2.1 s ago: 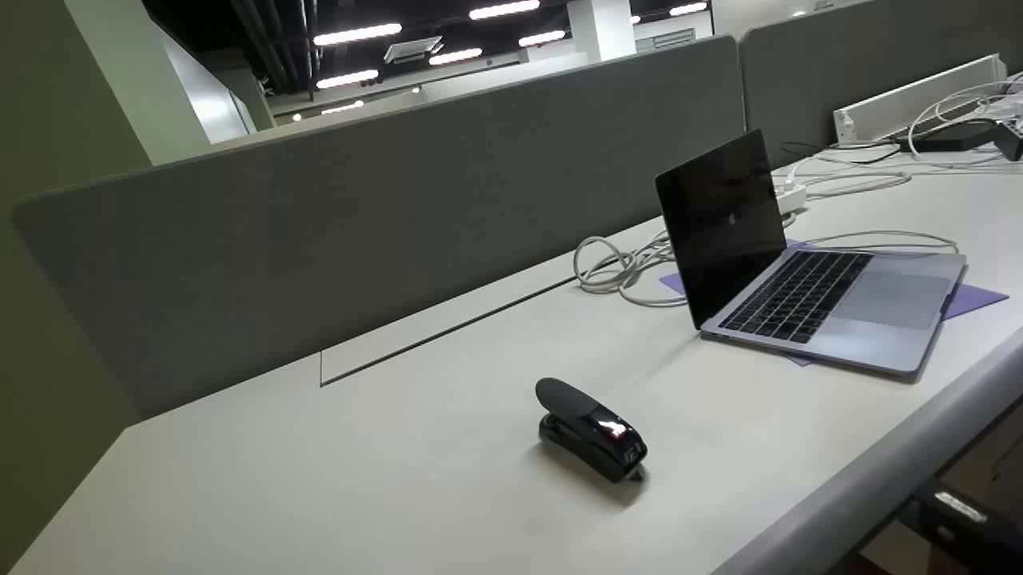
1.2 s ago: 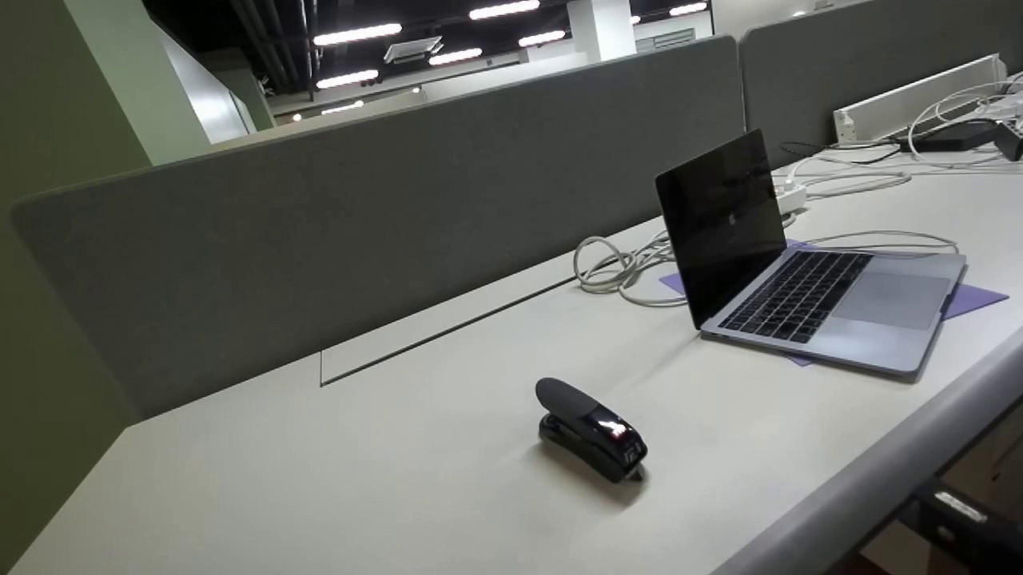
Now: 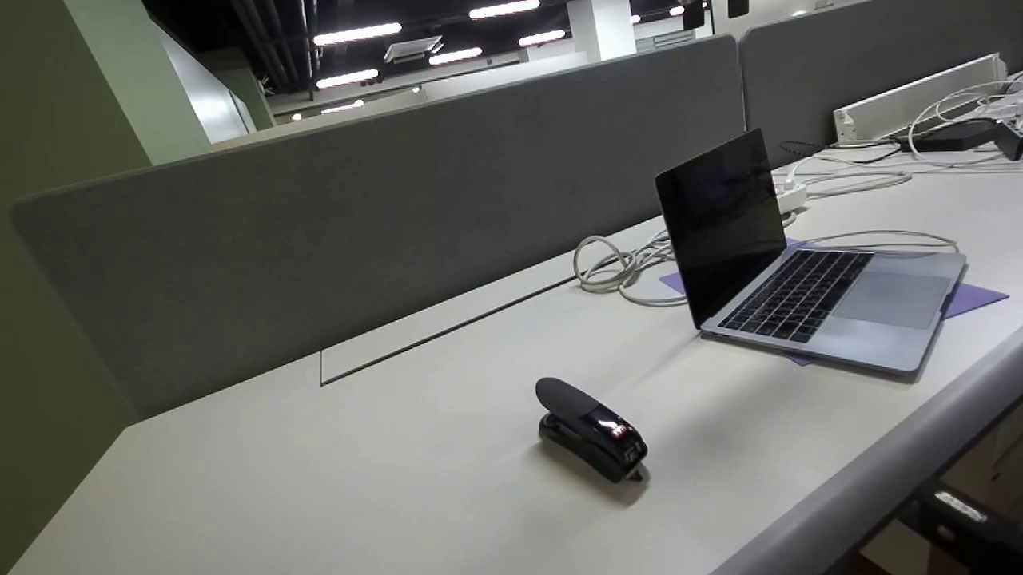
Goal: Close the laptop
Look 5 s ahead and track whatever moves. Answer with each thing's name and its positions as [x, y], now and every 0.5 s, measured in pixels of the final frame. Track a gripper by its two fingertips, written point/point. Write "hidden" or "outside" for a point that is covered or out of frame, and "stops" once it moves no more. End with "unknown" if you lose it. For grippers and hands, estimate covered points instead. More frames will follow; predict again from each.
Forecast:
gray laptop: [794, 270] [794, 270] [794, 270] [794, 270] [794, 270] [795, 270] [797, 270] [815, 273] [835, 276] [847, 278] [850, 278]
robot gripper: [694, 27]/[739, 16] [721, 69]/[748, 59] [713, 101]/[721, 96] [701, 126]/[708, 122] [689, 151]/[695, 148] [688, 159]/[694, 156] [694, 171]/[701, 168] [707, 170]/[713, 167] [720, 168]/[727, 164] [751, 158]/[757, 155] [802, 140]/[808, 137]

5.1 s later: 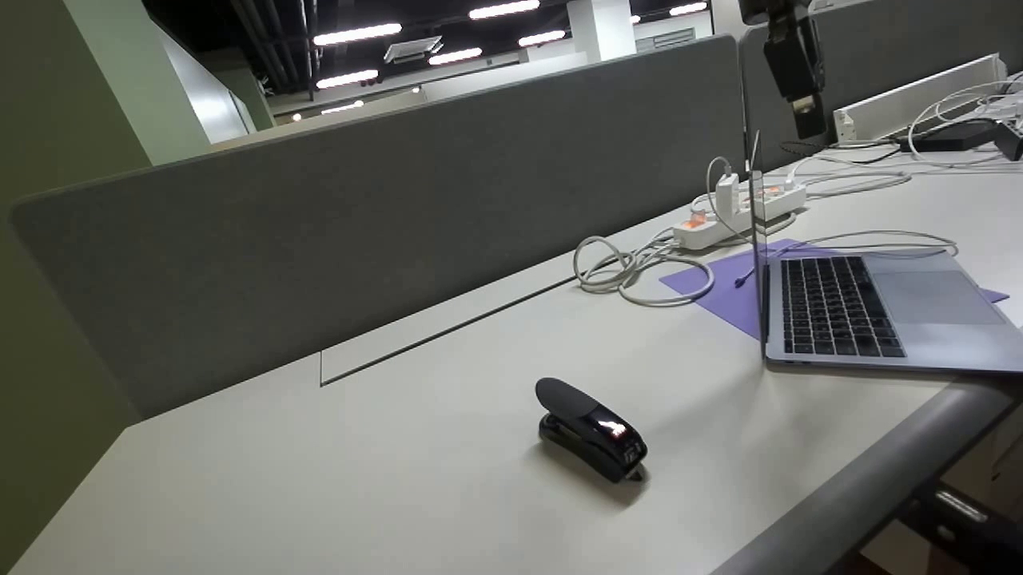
robot gripper: [809, 137]/[815, 134] [774, 128]/[779, 125] [764, 129]/[769, 126] [750, 142]/[754, 139] [744, 148]/[749, 144] [743, 149]/[747, 145] [737, 151]/[742, 148] [739, 163]/[744, 160] [756, 168]/[760, 165] [792, 165]/[797, 162] [826, 173]/[832, 169]

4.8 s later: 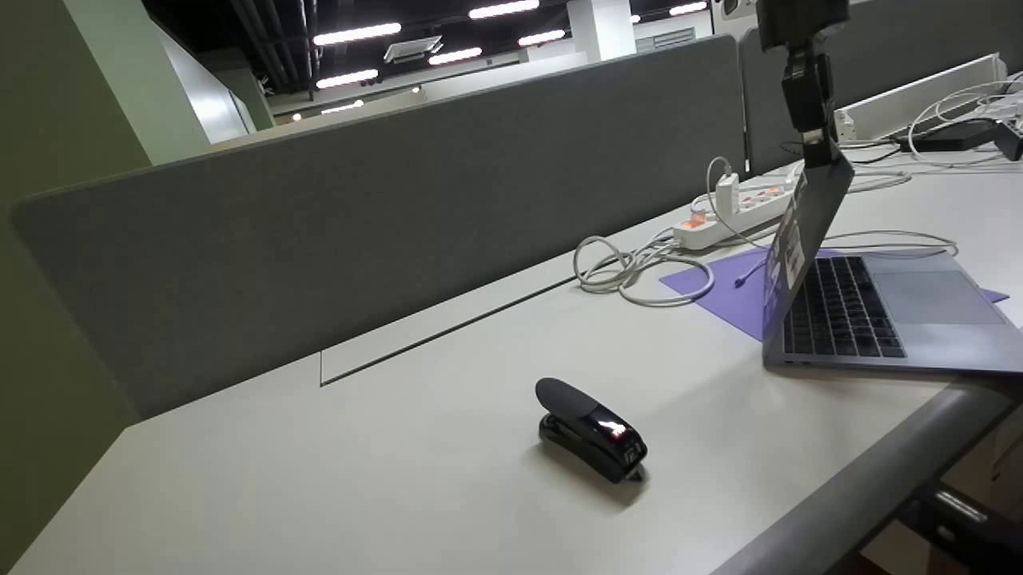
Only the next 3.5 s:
gray laptop: [865, 281] [869, 283] [875, 285] [880, 289] [884, 292] [889, 296] [893, 303] [895, 308]
robot gripper: [817, 166]/[823, 163] [839, 183]/[846, 179] [876, 199]/[882, 196] [902, 219]/[909, 216] [921, 234]/[928, 231] [943, 250]/[951, 246] [968, 270]/[976, 267] [983, 284]/[991, 281]

